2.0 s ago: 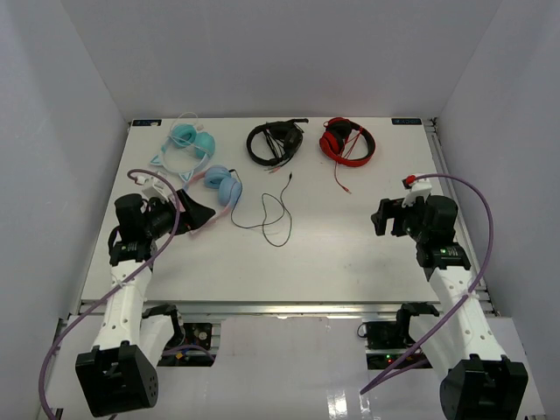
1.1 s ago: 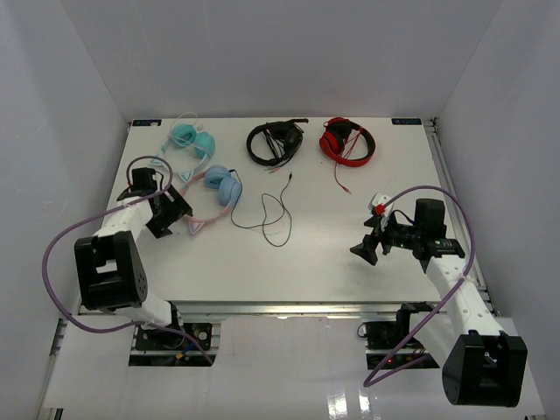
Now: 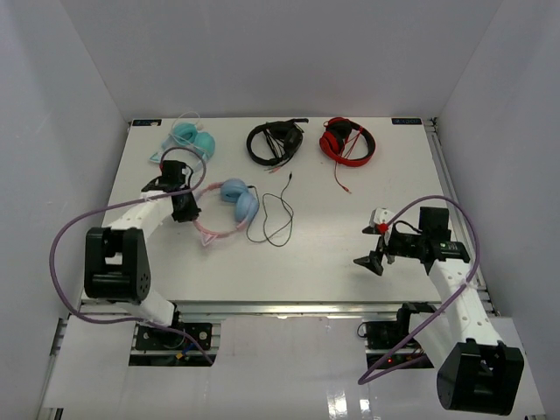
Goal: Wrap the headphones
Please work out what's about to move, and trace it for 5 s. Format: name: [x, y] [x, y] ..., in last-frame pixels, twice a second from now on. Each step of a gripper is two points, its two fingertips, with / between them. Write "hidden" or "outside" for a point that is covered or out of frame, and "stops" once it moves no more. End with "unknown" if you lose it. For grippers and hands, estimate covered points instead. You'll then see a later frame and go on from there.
pink and blue cat-ear headphones: [226, 211] [297, 175] [325, 145] [327, 123] [285, 114] [295, 186] [308, 227] [312, 231] [322, 200] [338, 143] [335, 124]
robot's left gripper: [193, 218]/[196, 217] [256, 172]/[259, 172] [286, 146]/[289, 146] [289, 126]/[292, 126] [244, 116]/[247, 115] [258, 191]/[260, 191] [281, 213]/[283, 214] [290, 214]/[291, 215] [294, 180]/[297, 181] [305, 135]/[308, 135] [297, 124]/[300, 124]
robot's right gripper: [353, 260]/[361, 232] [355, 236]/[361, 203] [338, 230]/[340, 198] [319, 225]/[321, 209] [325, 193]/[325, 192] [384, 170]/[384, 170] [353, 190]/[353, 189] [338, 195]/[338, 195] [322, 222]/[322, 216] [307, 221]/[305, 212] [298, 220]/[298, 220]

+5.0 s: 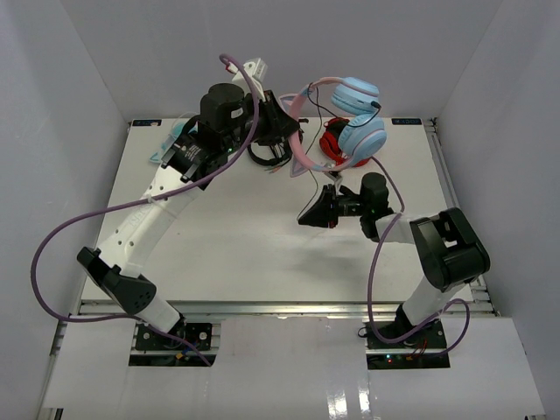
pink and blue cat-ear headphones: [335, 124] [333, 123] [330, 123] [288, 126] [287, 157] [309, 203] [318, 232] [317, 228] [333, 194] [344, 178] [343, 169]
robot's left gripper: [296, 124]/[299, 124] [294, 123]/[297, 123] [290, 125]/[293, 124] [251, 131]/[253, 130] [244, 161]/[246, 161] [282, 198]/[285, 198] [288, 216]/[291, 217] [288, 210]/[290, 211] [300, 179]/[303, 180] [310, 163]/[312, 164] [306, 158]/[308, 159]
robot's right gripper: [298, 220]/[298, 220] [308, 237]/[312, 212] [298, 225]/[299, 221] [316, 242]/[316, 242] [332, 190]/[332, 189] [334, 171]/[334, 171] [346, 180]/[346, 180] [328, 210]/[328, 209] [322, 223]/[322, 217] [318, 211]/[319, 203] [320, 204]/[320, 204]

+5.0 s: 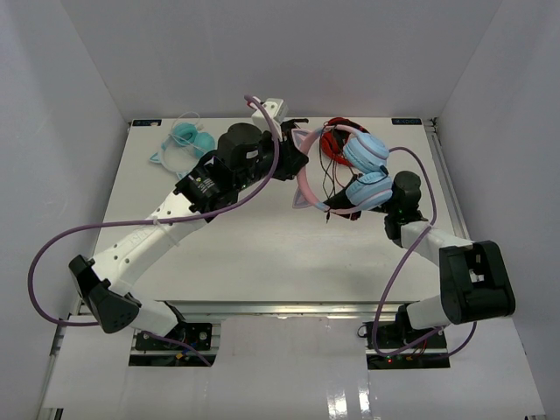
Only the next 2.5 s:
pink and blue cat-ear headphones: [343, 169] [330, 166] [317, 196] [312, 227] stops
robot's left gripper: [305, 157]/[308, 158] [279, 155]/[283, 154] [274, 195]/[277, 194] [277, 228]/[279, 228] [274, 232]/[288, 233] [263, 210]/[289, 217]
robot's right gripper: [320, 204]/[320, 204] [327, 215]/[327, 215] [331, 232]/[332, 231] [330, 246]/[330, 245] [324, 243]/[326, 230] [351, 236]/[365, 210]

